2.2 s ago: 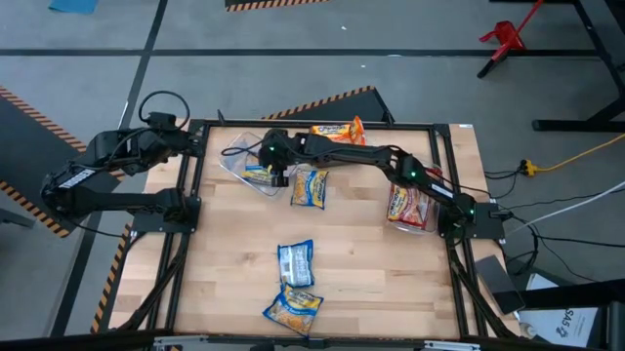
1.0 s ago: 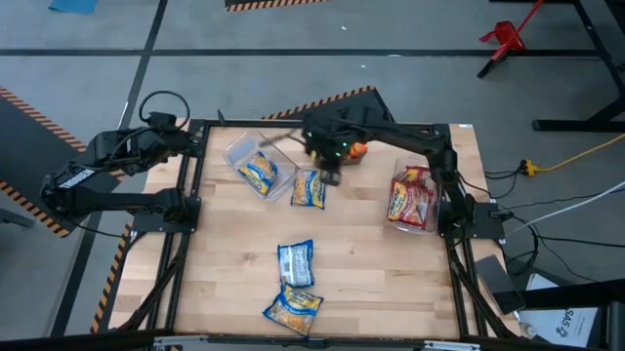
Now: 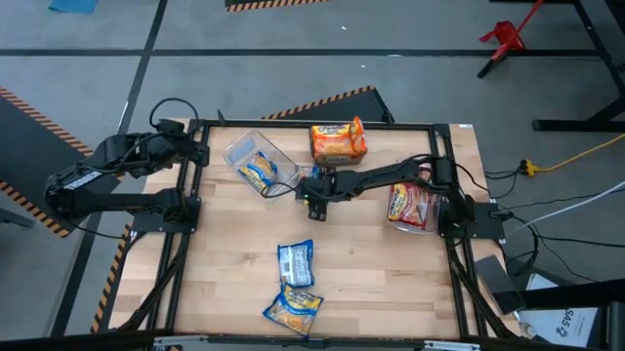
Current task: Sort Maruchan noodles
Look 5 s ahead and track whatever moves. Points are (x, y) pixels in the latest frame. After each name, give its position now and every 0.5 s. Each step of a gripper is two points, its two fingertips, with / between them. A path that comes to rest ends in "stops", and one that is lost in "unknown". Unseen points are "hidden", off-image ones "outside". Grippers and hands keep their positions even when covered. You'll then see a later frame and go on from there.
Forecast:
blue noodle packet: (311, 186) (311, 193) (291, 179) (270, 166) (269, 174) stops
robot's right gripper: (313, 203)/(317, 186) (316, 200)/(316, 199) (303, 181)/(303, 181) (269, 162)/(269, 162) (273, 172)/(272, 170) (274, 182)/(270, 165) (270, 187)/(268, 175) (269, 185)/(267, 174) (272, 173)/(272, 160) (301, 230)/(301, 219) (299, 255)/(304, 236)

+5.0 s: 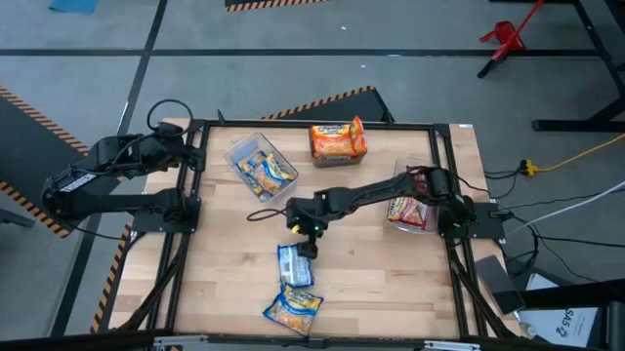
blue and white noodle packet: (296, 264) (296, 268) (294, 265) (292, 256) (292, 254) (287, 248) (283, 246) (280, 245) (265, 204) (269, 175) (270, 175)
robot's right gripper: (299, 255)/(304, 236) (299, 259)/(302, 246) (299, 252)/(299, 252) (285, 222)/(285, 222) (310, 238)/(316, 224) (291, 248)/(306, 235) (295, 245)/(299, 241) (288, 244)/(288, 244) (271, 180)/(271, 179) (275, 174)/(276, 174) (271, 172)/(277, 165)

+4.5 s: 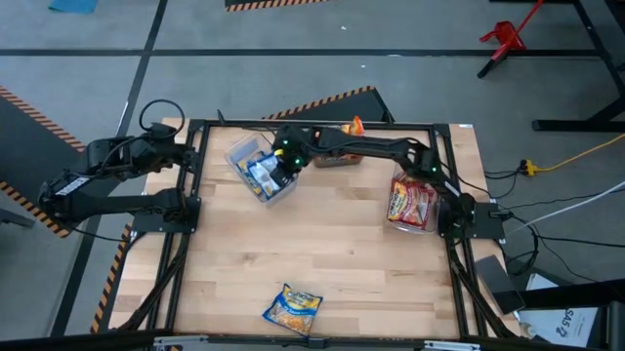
blue noodle packet: (294, 310) (294, 310) (294, 310) (294, 310) (294, 310) (294, 310) (294, 310) (291, 300) (287, 274) (266, 191) (246, 133)
robot's right gripper: (275, 174)/(276, 174) (271, 172)/(277, 165) (265, 166)/(270, 158) (269, 169)/(273, 163) (299, 222)/(301, 212) (285, 280)/(286, 257) (289, 303)/(288, 282) (290, 294)/(290, 289) (285, 267)/(285, 267) (269, 192)/(269, 192) (251, 128)/(251, 128)

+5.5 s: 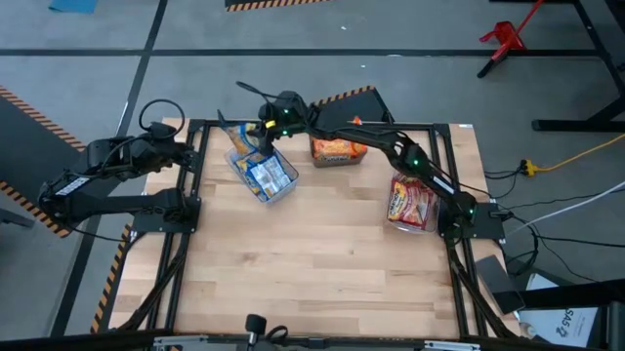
blue noodle packet: (243, 139) (244, 147) (244, 154) (243, 160) stops
robot's left gripper: (186, 145)/(195, 147) (185, 143)/(194, 146) (187, 145)/(196, 148) (191, 142)/(199, 144) (207, 122)/(212, 127) (167, 112)/(171, 118) (196, 151)/(197, 156) (179, 144)/(180, 150) (195, 155)/(197, 161) (221, 163)/(223, 169) (242, 178)/(241, 185)
robot's right gripper: (247, 132)/(247, 132) (248, 142)/(249, 140) (251, 130)/(254, 119) (312, 91)/(315, 76) (423, 93)/(425, 72) (428, 132)/(429, 116) (412, 175)/(402, 164) (424, 167)/(418, 155) (424, 175)/(422, 161) (404, 189)/(400, 176) (403, 189)/(399, 176)

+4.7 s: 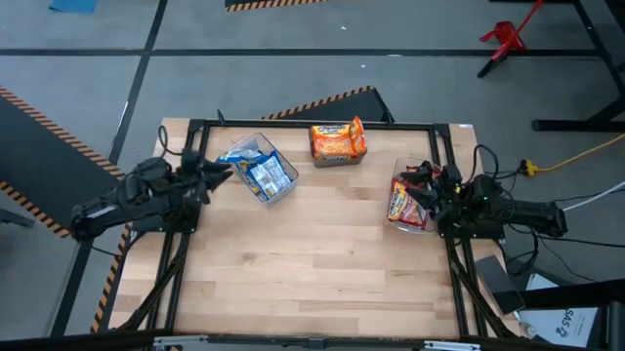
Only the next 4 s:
robot's left gripper: (230, 166)/(232, 172) (246, 183)/(246, 190) stops
robot's right gripper: (404, 189)/(400, 176) (403, 188)/(399, 176) (393, 191)/(393, 179) stops

